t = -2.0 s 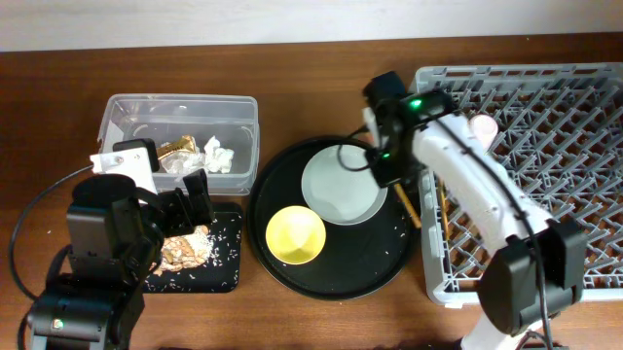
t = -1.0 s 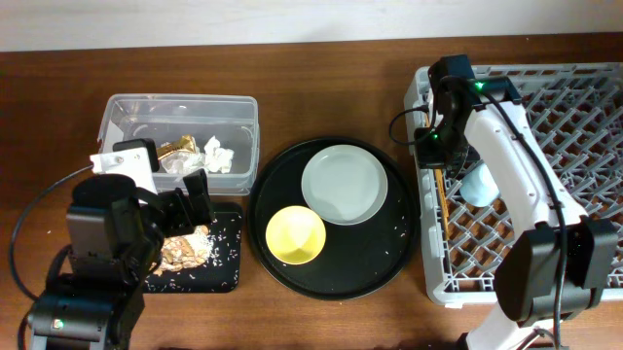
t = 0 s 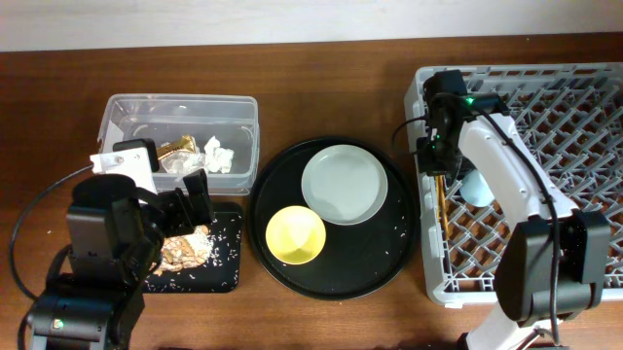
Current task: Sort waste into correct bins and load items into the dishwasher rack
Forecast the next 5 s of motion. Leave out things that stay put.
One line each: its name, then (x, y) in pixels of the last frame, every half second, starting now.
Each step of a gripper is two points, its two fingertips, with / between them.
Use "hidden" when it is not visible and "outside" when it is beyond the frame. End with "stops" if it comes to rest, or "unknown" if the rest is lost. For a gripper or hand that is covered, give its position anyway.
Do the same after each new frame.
robot's right gripper: (436, 169)/(448, 168) (446, 158)/(451, 158) (377, 167)/(388, 167) (297, 235)/(301, 233) (258, 256)/(272, 248) (261, 254)/(278, 246) (266, 252)/(278, 247) (269, 253)/(277, 249) (270, 253)/(276, 250) (274, 253)/(276, 252) (275, 254)/(276, 254)

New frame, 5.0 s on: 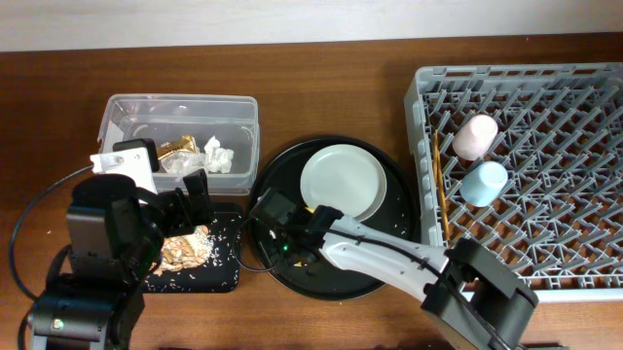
yellow bowl: (295, 234) (318, 183) (448, 107) (492, 117) (523, 130) (534, 147) (538, 154) (537, 154) (536, 163) stops
robot's right gripper: (275, 254)/(276, 254) (310, 184)/(311, 183) (466, 105)/(466, 105) (531, 108)/(531, 108) (534, 125)/(534, 125) (563, 149)/(558, 159) (596, 151)/(598, 175) (550, 114)/(552, 116) (531, 139)/(532, 140) (539, 164)/(540, 165) (451, 149)/(459, 152)

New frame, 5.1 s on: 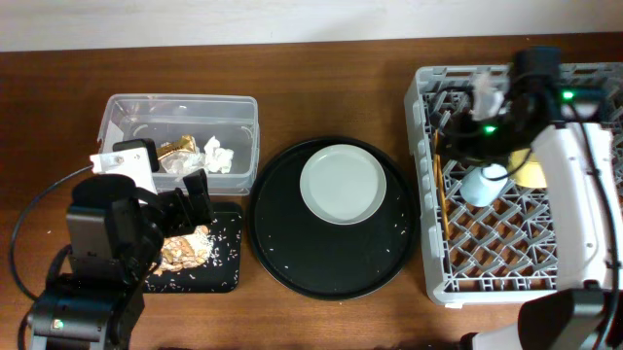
light grey plate: (343, 184) (343, 184) (343, 184) (343, 184) (341, 184) (371, 178) (424, 168) (477, 158) (474, 163) (452, 162) (436, 156)
robot's right gripper: (433, 151)/(442, 154) (372, 168)/(388, 167) (369, 178)/(390, 176) (366, 178)/(385, 176) (379, 181)/(380, 181) (384, 158)/(384, 158) (495, 135)/(495, 134) (543, 131)/(543, 131) (515, 145)/(515, 145) (480, 148)/(492, 145) (440, 145)/(485, 138)

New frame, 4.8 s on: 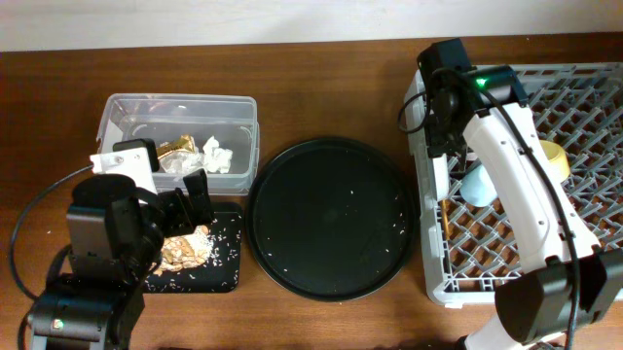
light grey plate: (437, 157) (435, 155) (439, 154) (443, 154) (450, 148) (454, 144) stops
robot's right gripper: (446, 145)/(486, 139) (443, 121)/(500, 115) (422, 137)/(423, 137) (413, 158)/(413, 158) (461, 155)/(462, 155) (424, 131)/(474, 140) (418, 131)/(468, 141) (418, 131)/(468, 141) (427, 129)/(480, 139) (520, 251)/(589, 244) (490, 254)/(551, 243)

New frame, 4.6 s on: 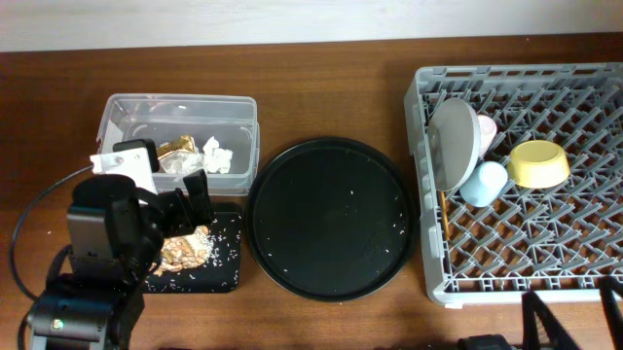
robot's left gripper: (143, 184)/(203, 174) (143, 184)/(202, 174) (143, 184)/(202, 174) (143, 184)/(202, 174) (143, 184)/(202, 174) (143, 184)/(202, 174) (143, 184)/(202, 174) (128, 230)/(189, 219) (156, 228)/(208, 221) (177, 217)/(226, 219) (167, 223)/(216, 220)
robot's right gripper: (527, 285)/(597, 274) (475, 226)/(533, 216) (448, 201)/(498, 196) (430, 213)/(476, 211) stops

